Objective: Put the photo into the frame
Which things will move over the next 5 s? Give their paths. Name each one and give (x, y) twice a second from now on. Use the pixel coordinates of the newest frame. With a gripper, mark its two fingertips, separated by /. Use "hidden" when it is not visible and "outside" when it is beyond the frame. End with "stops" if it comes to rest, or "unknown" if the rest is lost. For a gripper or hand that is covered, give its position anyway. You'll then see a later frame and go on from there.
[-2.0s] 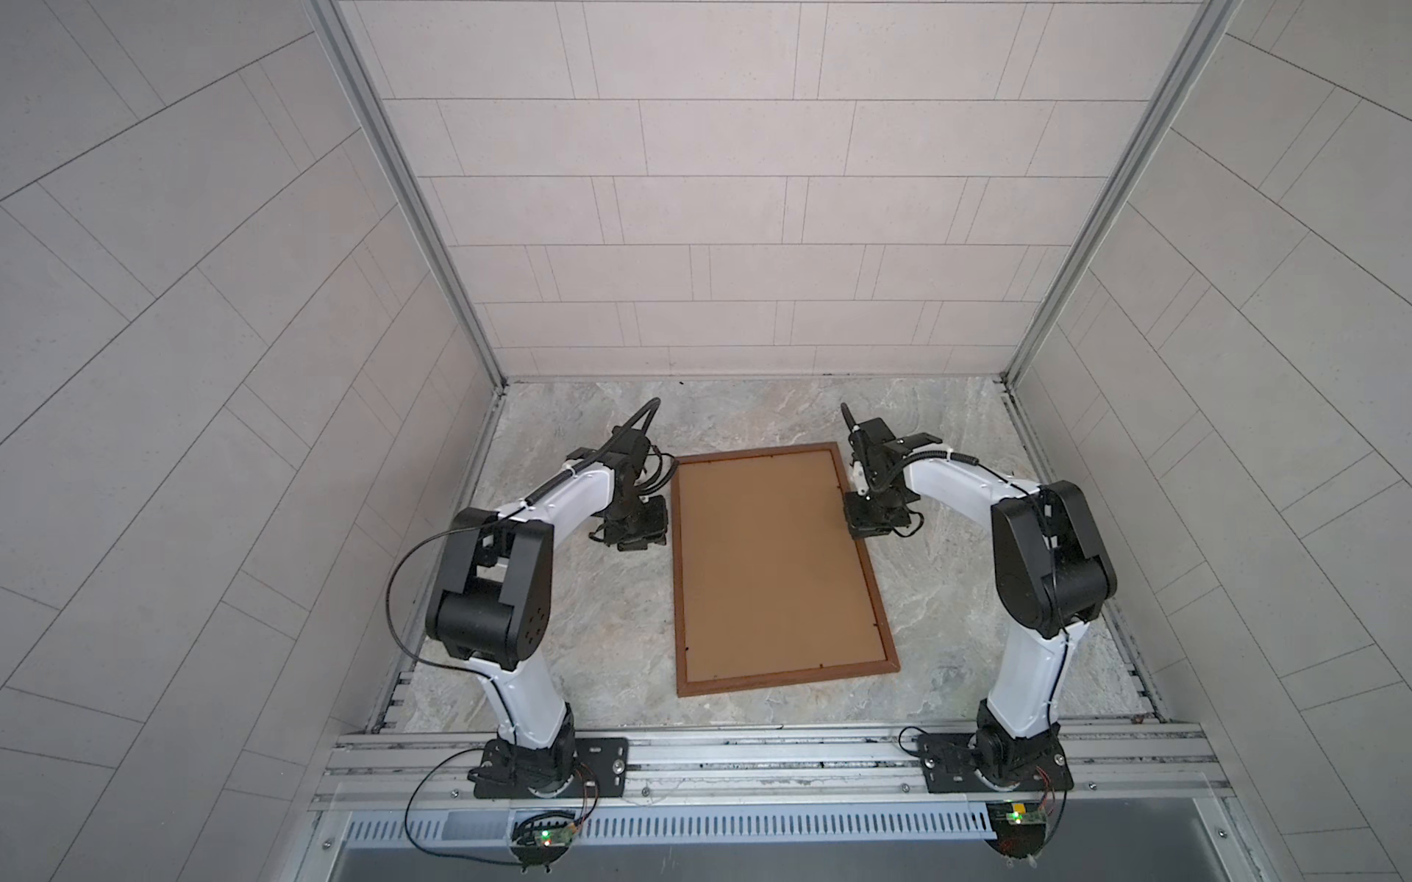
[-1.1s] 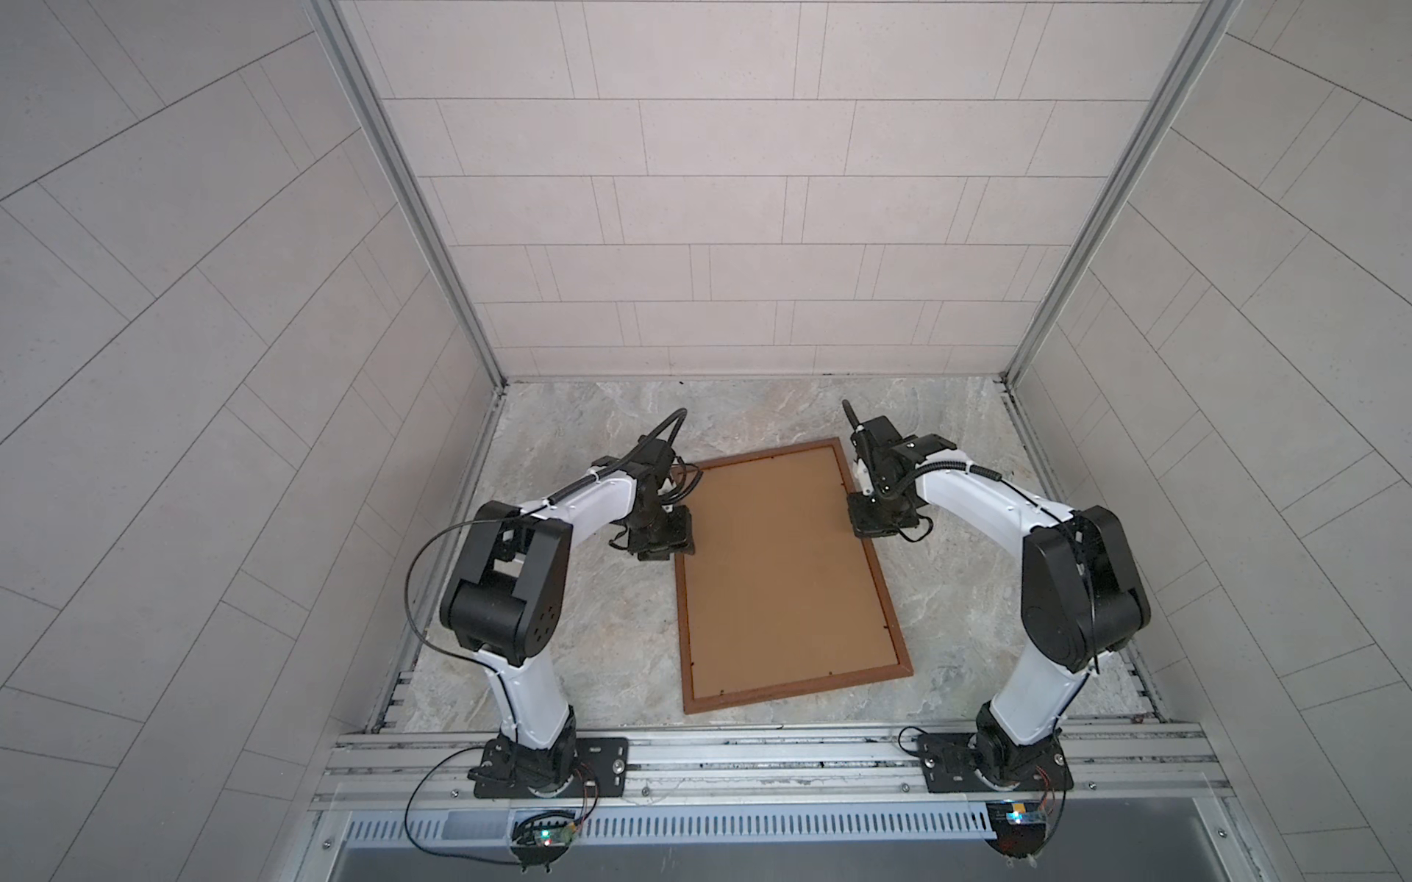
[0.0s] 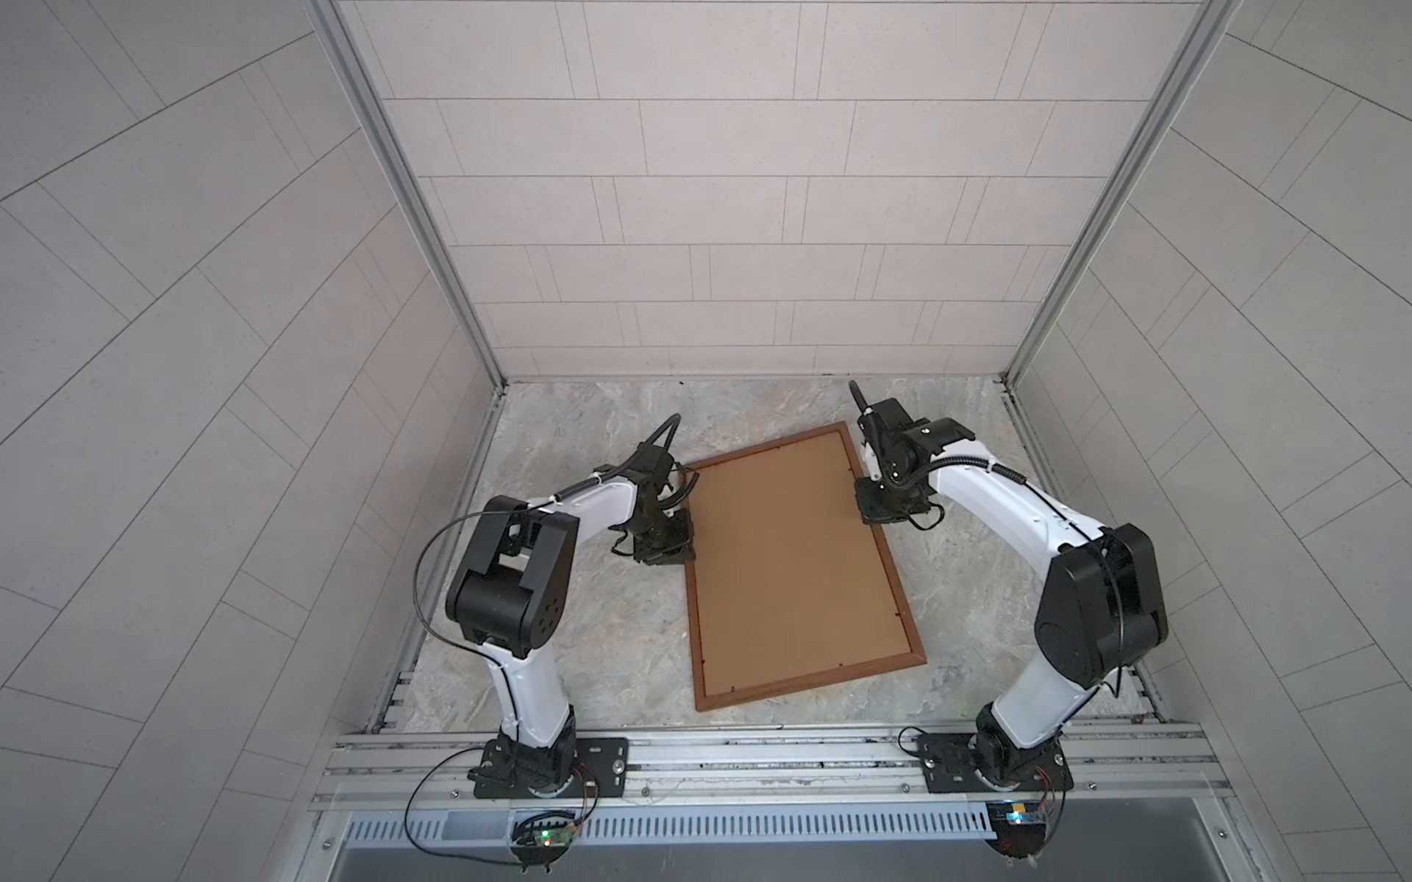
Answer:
wooden picture frame with blue photo: (788, 560) (788, 557) (785, 556) (771, 562) (759, 569) (759, 569) (759, 569) (759, 571) (742, 553) (726, 535) (706, 518)
left gripper: (693, 558)/(691, 538) (694, 558)/(691, 538) (692, 557)/(687, 538) (677, 551)/(673, 533) (660, 546)/(658, 526) (653, 549)/(653, 531) (660, 553)/(660, 536) (666, 549)/(666, 531) (671, 544)/(672, 527) (676, 540)/(677, 522) (680, 535)/(682, 518)
right gripper: (865, 520)/(858, 494) (865, 514)/(858, 486) (865, 512)/(858, 483) (862, 505)/(856, 476) (856, 511)/(856, 486) (845, 540)/(852, 523) (821, 540)/(836, 529) (825, 542)/(841, 540) (800, 513)/(811, 514) (775, 483)/(782, 488) (747, 457)/(751, 468)

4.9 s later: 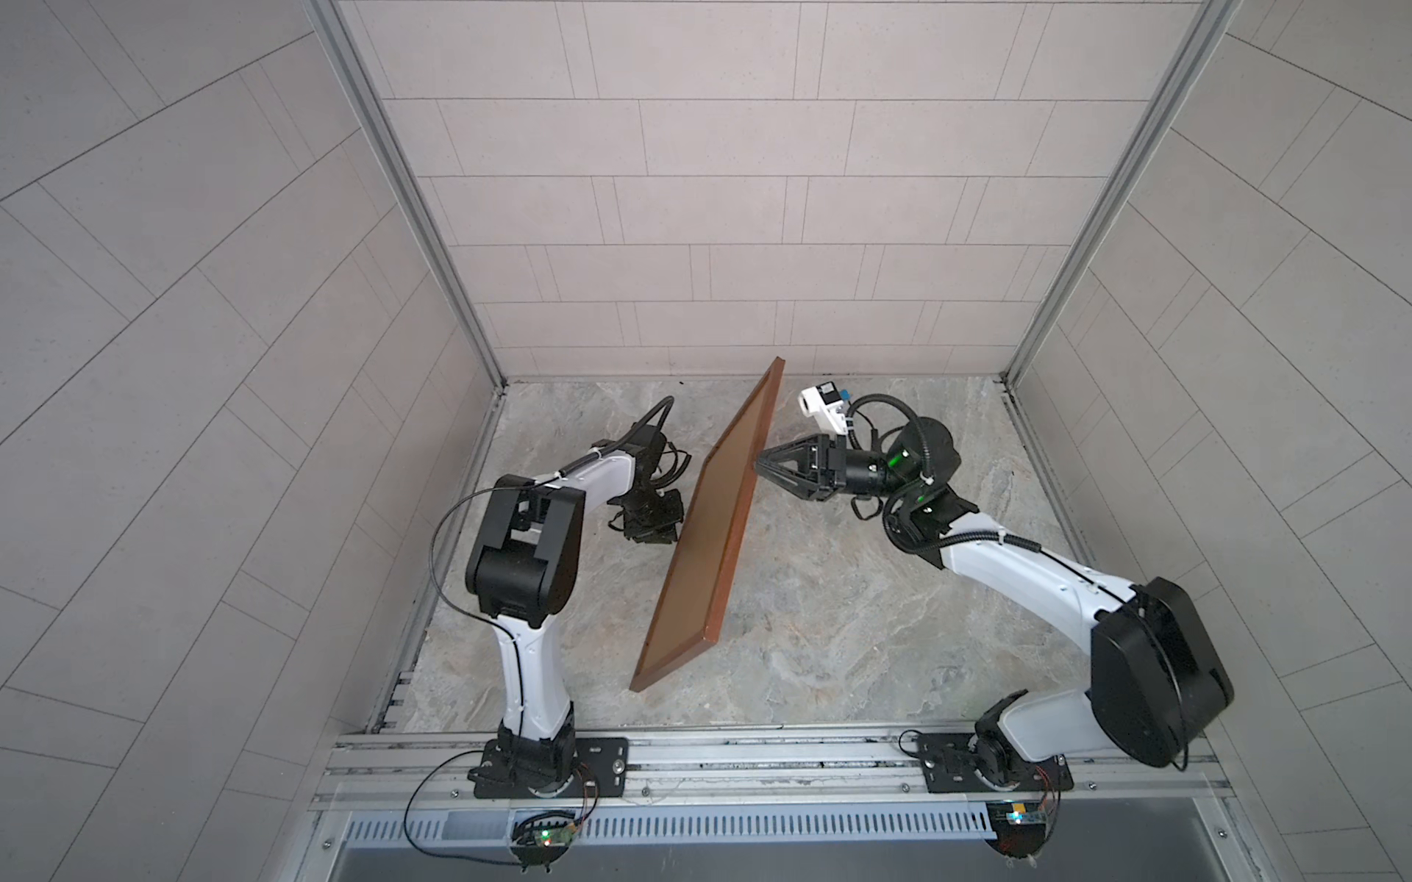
wooden picture frame with blue photo: (713, 520) (677, 507) (682, 509) (697, 509) (705, 519) (706, 529) (682, 525) (712, 518) (754, 504) (784, 497) (790, 508)
left gripper: (680, 536)/(682, 518) (682, 534)/(684, 516) (684, 476)/(686, 459) (691, 463)/(697, 441) (693, 453)/(698, 436) (688, 448)/(695, 434) (664, 461)/(668, 454) (667, 466)/(672, 459) (695, 463)/(698, 457) (718, 466)/(721, 460) (712, 483)/(715, 475)
right gripper: (755, 459)/(759, 467) (715, 452)/(719, 472) (715, 452)/(719, 472) (713, 452)/(715, 470) (707, 457)/(712, 473) (693, 465)/(702, 476) (708, 481)/(715, 485) (797, 452)/(803, 460) (853, 458)/(861, 464) (871, 468)/(880, 474) (871, 466)/(880, 474)

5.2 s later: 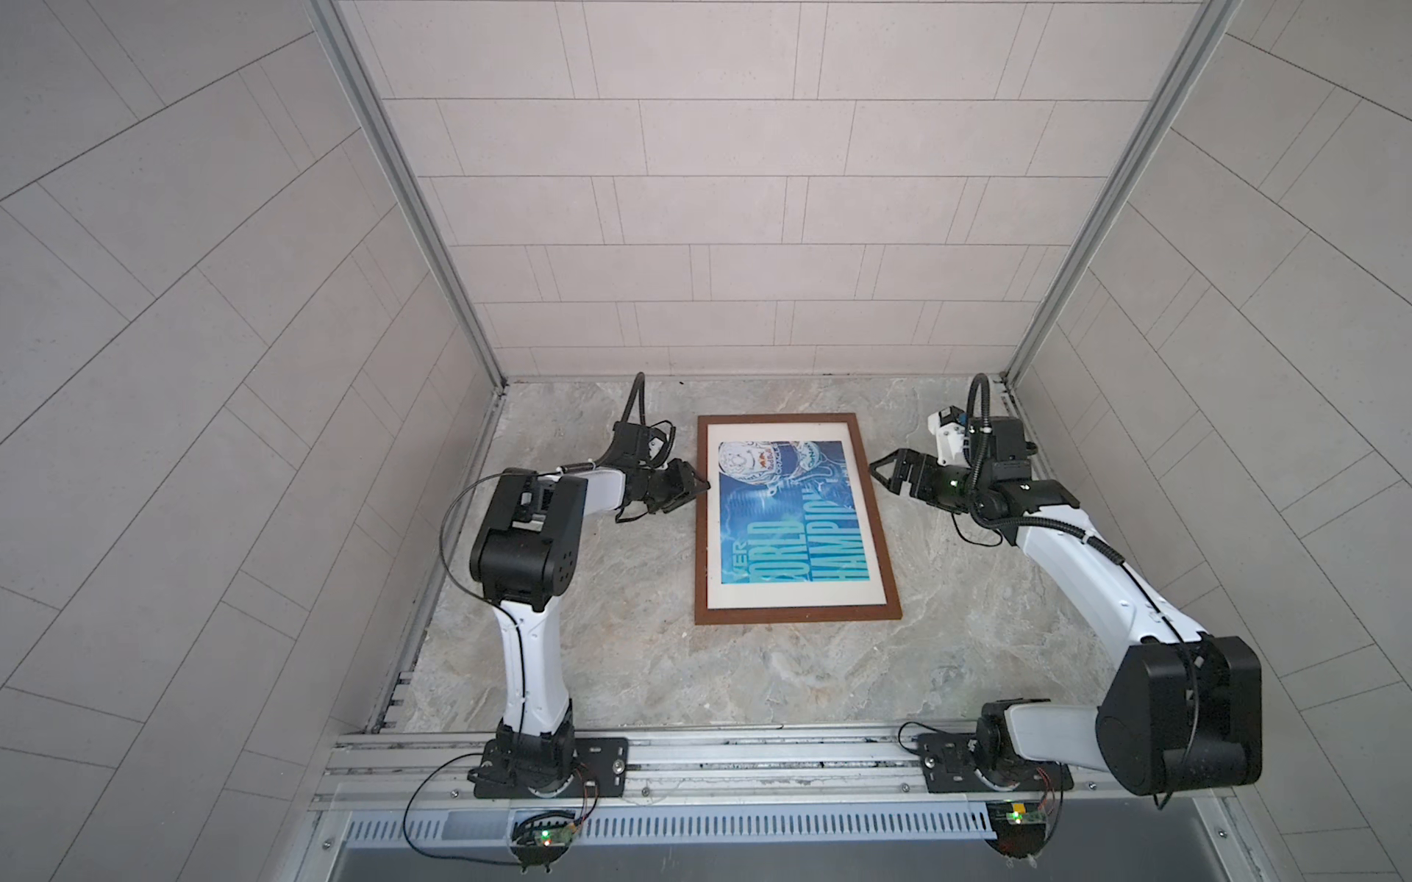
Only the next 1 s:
left gripper: (706, 492)/(708, 483) (664, 490)/(660, 461) (523, 547)/(591, 542)
right gripper: (869, 465)/(878, 474) (898, 445)/(911, 481) (916, 492)/(918, 529)

